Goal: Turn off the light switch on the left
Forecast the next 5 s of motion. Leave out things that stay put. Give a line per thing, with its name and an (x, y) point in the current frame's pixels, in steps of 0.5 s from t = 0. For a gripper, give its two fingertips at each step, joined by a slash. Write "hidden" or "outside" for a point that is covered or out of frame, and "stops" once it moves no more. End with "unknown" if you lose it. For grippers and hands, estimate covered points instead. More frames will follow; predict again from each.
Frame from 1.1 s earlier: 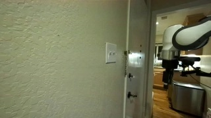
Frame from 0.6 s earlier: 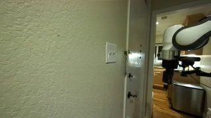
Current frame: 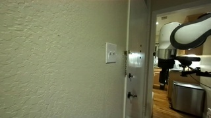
gripper: (164, 84)/(162, 89) (155, 80)/(152, 84) (148, 75)/(144, 78) (148, 76)/(144, 79) (143, 78)/(140, 81) (133, 72)/(128, 74) (122, 63)/(119, 63) (117, 55)/(116, 55) (115, 50)/(114, 50) (112, 51)/(111, 51) (112, 52)/(111, 52)

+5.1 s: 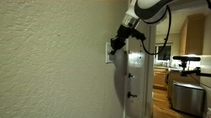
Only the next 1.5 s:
gripper: (112, 55)/(112, 54) (113, 55)/(112, 55) (124, 64)/(121, 64) (135, 77)/(129, 80)

